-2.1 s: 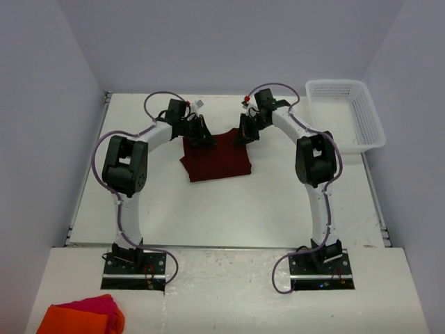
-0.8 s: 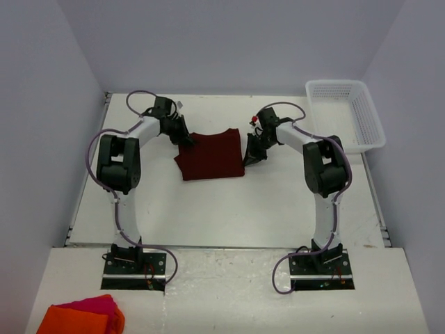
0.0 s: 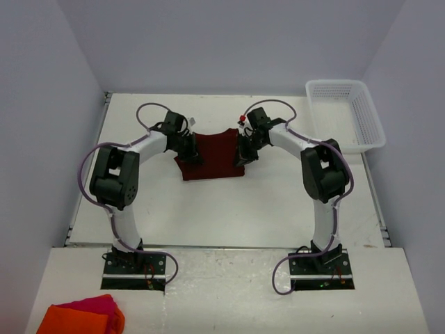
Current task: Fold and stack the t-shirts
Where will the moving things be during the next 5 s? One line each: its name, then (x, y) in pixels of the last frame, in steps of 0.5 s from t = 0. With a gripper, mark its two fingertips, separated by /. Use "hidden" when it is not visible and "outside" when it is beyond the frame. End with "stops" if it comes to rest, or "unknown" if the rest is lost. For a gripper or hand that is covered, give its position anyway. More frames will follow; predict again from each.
dark red folded t-shirt: (211, 156) (209, 160) (207, 163) (206, 167) (209, 168) (211, 170) (213, 171) (213, 171) (213, 171) (213, 171) (217, 172)
robot's left gripper: (203, 162)/(203, 162) (195, 174)/(195, 174) (190, 181)/(190, 181) (182, 158)/(183, 158) (190, 170)/(190, 170) (186, 175)/(186, 175) (171, 169)/(191, 163) (172, 174)/(188, 166) (169, 174)/(185, 166) (167, 173)/(184, 165) (198, 171)/(210, 163)
robot's right gripper: (234, 167)/(234, 167) (235, 178)/(235, 178) (242, 185)/(242, 185) (229, 157)/(229, 157) (223, 169)/(223, 169) (233, 181)/(233, 181) stops

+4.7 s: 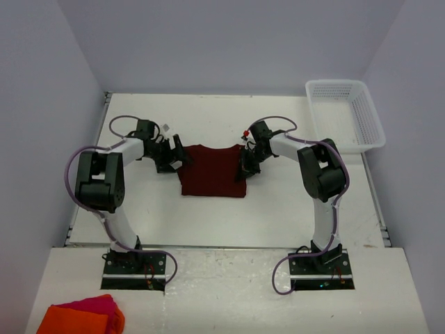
robot's left gripper: (176, 171)/(191, 163) (211, 171)/(212, 171) (205, 171)/(207, 170) (191, 175)/(203, 169) (189, 176)/(199, 171) (186, 178)/(195, 173) (185, 179)/(190, 175) (174, 183)/(182, 179) (178, 179)/(188, 176) (182, 184)/(190, 182) (183, 188)/(189, 187)
robot's right gripper: (236, 180)/(236, 180) (235, 181)/(235, 181) (235, 181)/(235, 181) (234, 181)/(234, 181) (234, 181)/(234, 181) (234, 181)/(234, 181) (234, 180)/(234, 180) (228, 158)/(228, 158) (228, 165)/(228, 165) (231, 163)/(231, 163) (231, 163)/(231, 163)

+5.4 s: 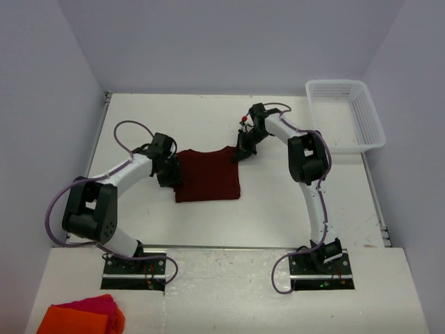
dark red folded t-shirt: (207, 175) (207, 176) (207, 176) (207, 176) (207, 176) (209, 177) (211, 176) (206, 170) (194, 150) (164, 130) (142, 121)
robot's left gripper: (175, 186)/(182, 184) (165, 171)/(180, 167) (170, 176)/(183, 170) (171, 179)/(184, 173) (172, 177)/(183, 171) (182, 178)/(191, 173) (189, 179)/(193, 177) (191, 177)/(191, 177) (174, 148)/(174, 148) (152, 127)/(152, 127) (121, 122)/(121, 122)
robot's right gripper: (233, 163)/(233, 163) (234, 165)/(234, 165) (228, 165)/(228, 165) (232, 184)/(232, 184) (231, 183)/(231, 183) (230, 183)/(230, 183) (229, 184)/(229, 184) (230, 186)/(230, 186) (230, 180)/(230, 180) (239, 198)/(239, 198) (246, 204)/(246, 204)

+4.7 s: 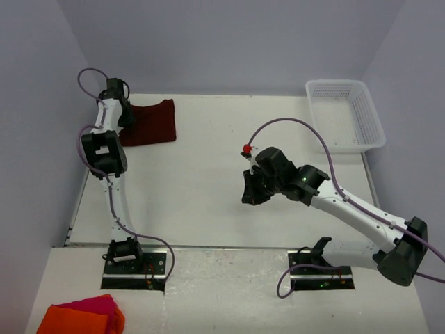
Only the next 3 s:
dark red folded t-shirt: (146, 125) (138, 119) (135, 115) stops
robot's left gripper: (130, 127)/(130, 127) (121, 118)/(121, 118) (117, 114)/(117, 114) (104, 99)/(126, 100) (127, 63)/(127, 63) (155, 104)/(155, 104) (134, 110)/(134, 110)
robot's right gripper: (242, 200)/(242, 200) (247, 203)/(247, 203) (247, 203)/(247, 203) (245, 205)/(245, 205) stops

